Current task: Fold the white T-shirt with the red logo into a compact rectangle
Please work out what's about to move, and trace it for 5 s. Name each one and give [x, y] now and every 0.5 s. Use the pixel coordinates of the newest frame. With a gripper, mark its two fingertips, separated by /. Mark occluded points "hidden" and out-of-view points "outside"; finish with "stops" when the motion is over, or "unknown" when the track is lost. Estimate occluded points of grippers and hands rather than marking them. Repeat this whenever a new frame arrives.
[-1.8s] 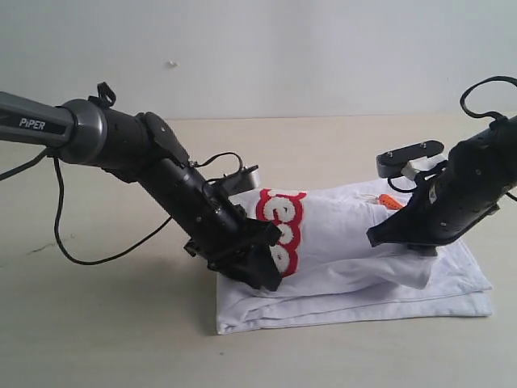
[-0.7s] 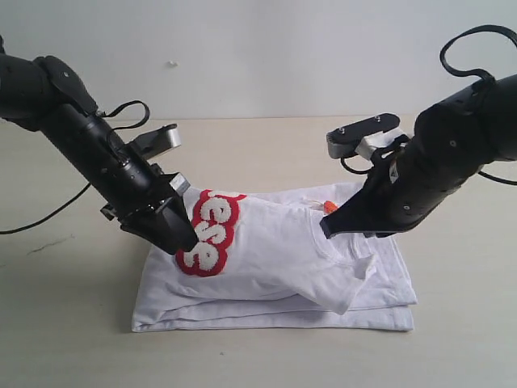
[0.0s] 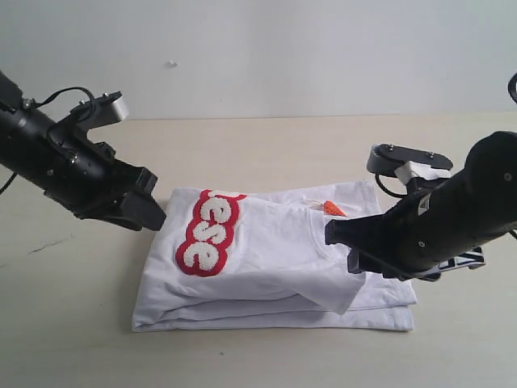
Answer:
white T-shirt with red logo: [274, 260] [274, 260] [274, 260] [274, 260] [273, 259] [273, 259] [273, 259] [276, 255] [292, 245] [294, 245] [300, 244]
robot's left gripper: [144, 226]/[165, 227] [147, 234]/[168, 233] [149, 232]/[170, 232] [151, 231]/[172, 230] [152, 231]/[173, 230] [153, 230]/[174, 228] [155, 236]/[176, 234] [168, 278]/[187, 277] [183, 276]/[201, 273] [226, 308]/[244, 307] [233, 294]/[255, 300]
robot's right gripper: [341, 265]/[377, 271] [333, 265]/[370, 281] [339, 272]/[374, 293] [331, 260]/[361, 277] [344, 278]/[348, 280] [327, 192]/[331, 194] [319, 198]/[323, 199] [326, 161]/[331, 162] [349, 152]/[353, 153] stops

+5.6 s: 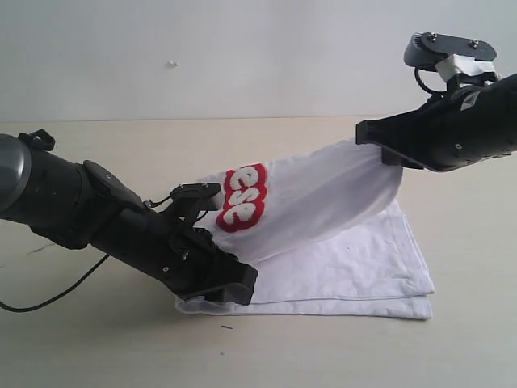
white T-shirt with red logo: [310, 239] [305, 251] [305, 253] [305, 253] [302, 254] [288, 254] [274, 255] stops
robot's left gripper: [233, 296]/[255, 300] [234, 298]/[256, 301] [261, 289]/[281, 295] [231, 259]/[252, 267] [234, 285]/[254, 293] [212, 281]/[233, 287] [192, 269]/[215, 274] [149, 155]/[162, 158] [59, 129]/[60, 129] outside outside
robot's right gripper: [384, 153]/[389, 154] [398, 229]/[402, 228] [406, 234]/[439, 231] [397, 187]/[414, 188] [382, 232]/[382, 232] [360, 249]/[361, 249] [342, 224]/[343, 224] [404, 107]/[405, 107] [472, 120]/[473, 120] outside outside

